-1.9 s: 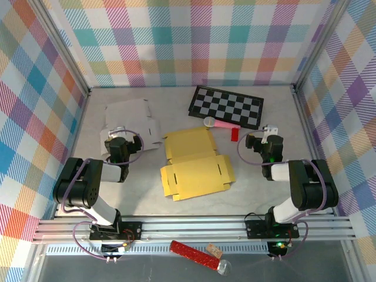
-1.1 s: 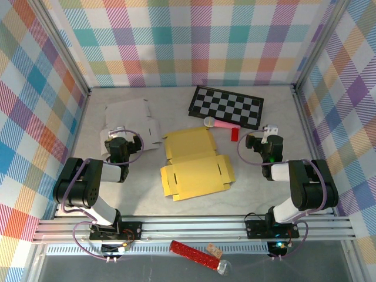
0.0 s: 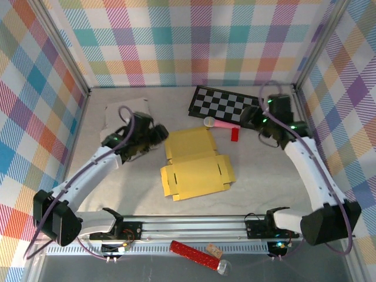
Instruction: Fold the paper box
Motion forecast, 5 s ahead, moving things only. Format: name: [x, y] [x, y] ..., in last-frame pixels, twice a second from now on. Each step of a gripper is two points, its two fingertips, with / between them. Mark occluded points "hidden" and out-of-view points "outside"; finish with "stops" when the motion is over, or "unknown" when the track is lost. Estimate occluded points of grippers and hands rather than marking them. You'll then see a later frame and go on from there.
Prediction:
yellow paper box: [195, 164] [195, 164] [195, 164] [195, 163] [195, 160] [195, 157] [196, 155] [197, 153] [197, 150] [197, 145] [189, 129]
robot's left gripper: [151, 142]/[164, 133] [162, 194]/[173, 182] [170, 195]/[176, 182] [172, 195]/[177, 185] [173, 187]/[174, 185] [175, 181]/[175, 181] [178, 178]/[178, 178] [181, 178]/[181, 178] [183, 176]/[183, 176] [180, 178]/[183, 166] [157, 161]/[167, 146]
robot's right gripper: [244, 115]/[256, 124] [218, 160]/[228, 169] [214, 159]/[223, 167] [213, 159]/[222, 168] [213, 160]/[222, 169] [212, 167]/[220, 177] [209, 175]/[216, 189] [206, 166]/[210, 177] [209, 165]/[211, 169] [208, 161]/[208, 161] [196, 127]/[196, 128]

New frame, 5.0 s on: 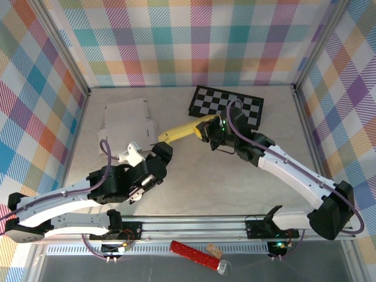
yellow paper box: [189, 129] [200, 119] [216, 141] [210, 154] [207, 153] [206, 152] [205, 153] [205, 153] [206, 155] stops
robot's left gripper: [157, 161]/[167, 147] [141, 130]/[154, 119] [137, 118]/[149, 107] [160, 121]/[172, 111] [172, 126]/[184, 116] [177, 125]/[187, 116] [176, 128]/[187, 117] [175, 129]/[186, 120] [177, 129]/[188, 119] [158, 141]/[166, 134] [165, 156]/[171, 156]
robot's right gripper: [196, 128]/[196, 128] [203, 97]/[203, 98] [216, 119]/[216, 120] [206, 123]/[206, 124] [203, 121]/[203, 122] [202, 121]/[203, 122] [204, 123]/[204, 124] [204, 122]/[204, 123] [203, 124]/[203, 125] [203, 128]/[203, 129] [202, 128]/[202, 129]

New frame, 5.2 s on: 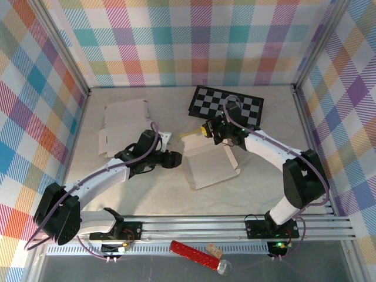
robot's left gripper: [171, 156]/[180, 158] [167, 152]/[178, 155] [172, 149]/[172, 149] [173, 150]/[173, 150] [172, 151]/[172, 151] [172, 151]/[172, 151] [172, 151]/[172, 151] [164, 149]/[173, 150] [151, 152]/[159, 151] [161, 161]/[166, 161] [170, 161]/[175, 163]
robot's right gripper: [202, 129]/[202, 129] [202, 129]/[202, 130] [202, 127]/[203, 130] [205, 125]/[207, 130] [205, 122]/[206, 128] [201, 124]/[202, 129] [201, 125]/[201, 128] [200, 130]/[200, 130] [199, 131]/[199, 131] [198, 135]/[198, 136] [198, 135]/[198, 135]

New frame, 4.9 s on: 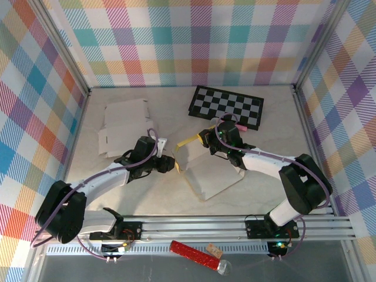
yellow paper box: [209, 162] [209, 162] [209, 160] [209, 159] [209, 159] [210, 158] [210, 158] [210, 157] [207, 151] [208, 146] [207, 141]
robot's left gripper: [168, 161]/[174, 162] [172, 162]/[177, 164] [176, 160]/[180, 162] [177, 159]/[180, 161] [178, 158]/[182, 159] [180, 156]/[183, 156] [181, 154]/[182, 154] [180, 152]/[180, 152] [179, 141]/[179, 141] [177, 142]/[177, 142] [177, 137]/[177, 137]
robot's right gripper: [198, 135]/[198, 135] [197, 135]/[197, 135] [197, 135]/[197, 135] [196, 136]/[196, 136] [196, 135]/[196, 135] [198, 134]/[198, 135] [199, 133]/[199, 134] [198, 134]/[200, 141] [219, 113]/[225, 127] [225, 117]/[232, 129] [242, 112]/[247, 119]

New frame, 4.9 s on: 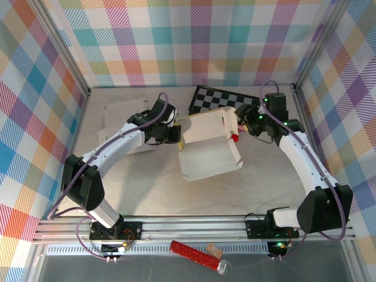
yellow paper box: [208, 143] [204, 134] [203, 127] [203, 128] [203, 129] [203, 131] [203, 132] [203, 134] [203, 135] stops
robot's left gripper: [177, 138]/[177, 138] [174, 128]/[174, 128] [175, 129]/[175, 129] [176, 130]/[176, 130] [176, 130]/[176, 130] [175, 130]/[176, 130] [174, 131]/[175, 131] [173, 133]/[173, 132] [174, 134]/[174, 134] stops
robot's right gripper: [236, 113]/[243, 123] [239, 104]/[242, 108] [233, 102]/[235, 105] [229, 103]/[231, 106] [224, 106]/[227, 108] [220, 108]/[224, 109] [218, 113]/[221, 112] [216, 115]/[218, 115] [217, 116]/[217, 116] [216, 119]/[219, 118] [215, 120]/[218, 119]

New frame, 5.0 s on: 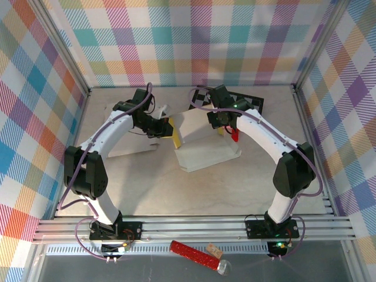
yellow paper box: [204, 138] [206, 139] [203, 147] [200, 157] [199, 161] stops
robot's left gripper: [174, 136]/[174, 136] [175, 136]/[175, 136] [173, 147]/[174, 147] [172, 155]/[172, 155] [172, 156]/[172, 156] [173, 154]/[173, 154] [174, 153]/[175, 153] [173, 153]/[177, 153] [175, 152]/[175, 152] [174, 152]/[174, 152] [167, 150]/[176, 150]
robot's right gripper: [214, 120]/[218, 119] [220, 119]/[220, 119] [219, 137]/[219, 137] [216, 146]/[219, 146] [215, 147]/[219, 147] [217, 145]/[218, 145] [218, 148]/[219, 147] stops

